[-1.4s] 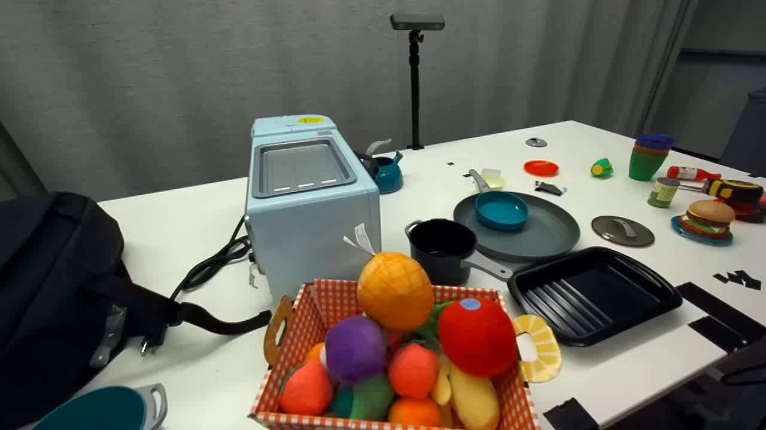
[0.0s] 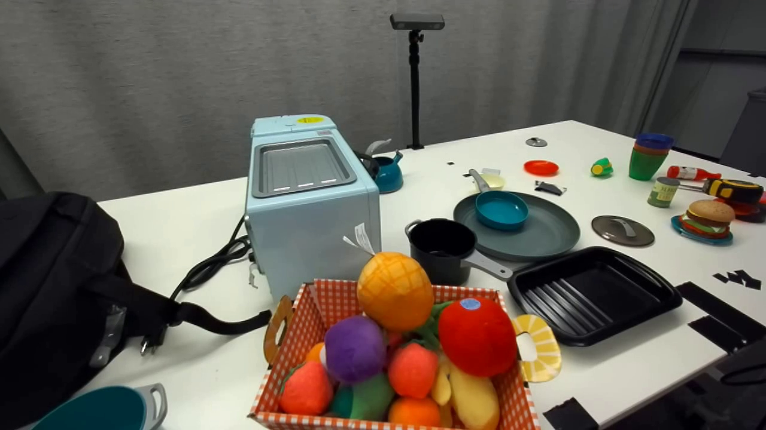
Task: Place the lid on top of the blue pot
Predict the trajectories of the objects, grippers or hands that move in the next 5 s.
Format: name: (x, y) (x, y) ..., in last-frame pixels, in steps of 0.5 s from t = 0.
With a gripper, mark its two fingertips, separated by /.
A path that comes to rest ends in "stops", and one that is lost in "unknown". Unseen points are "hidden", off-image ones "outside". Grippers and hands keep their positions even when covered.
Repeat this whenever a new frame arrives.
gripper: outside outside (731, 86)/(700, 99) (669, 131)/(630, 140) (649, 149)/(607, 157) (647, 148)/(604, 156) (650, 156)/(607, 165) (653, 174)/(611, 184) (643, 189)/(603, 198) (641, 203)/(601, 211) (637, 217)/(597, 224)

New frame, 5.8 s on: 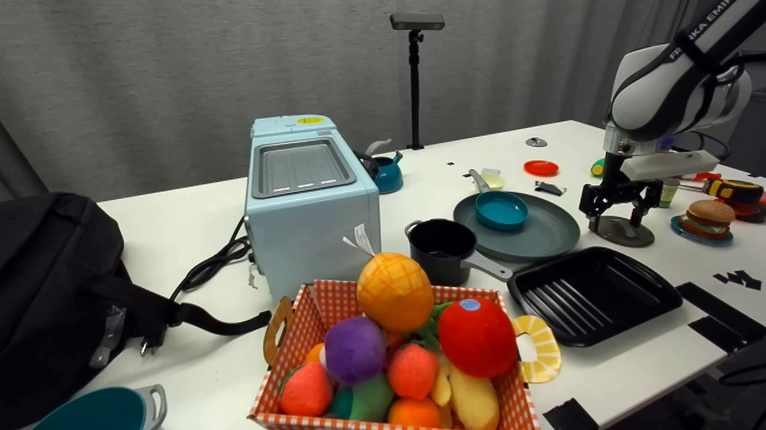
glass lid with grey handle: (622, 231) (612, 228) (610, 220) (610, 212) (598, 183) (581, 152) (554, 155) (535, 168) (515, 165) (502, 175) (498, 182)
gripper: (634, 226)/(596, 231) (618, 223)/(596, 225) (607, 221)/(601, 222) (612, 211)/(606, 212) (617, 172)/(611, 173) (584, 145)/(578, 146) (558, 150)/(552, 151) (539, 164)/(534, 165) (518, 158)/(513, 159) (503, 170)/(498, 172) (500, 176)/(495, 179)

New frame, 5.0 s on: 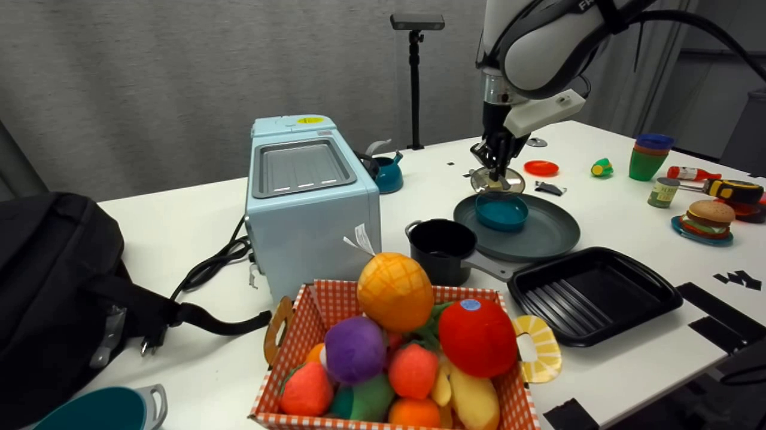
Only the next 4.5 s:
glass lid with grey handle: (498, 182) (502, 191) (502, 199) (502, 204) stops
gripper: (500, 176)/(495, 179) (505, 186)/(500, 189) (504, 194)/(500, 196) (507, 197)/(499, 201) (516, 188)/(491, 202) (525, 177)/(494, 193) (543, 168)/(510, 183) (576, 147)/(540, 159) (613, 122)/(573, 131) (625, 117)/(585, 126)

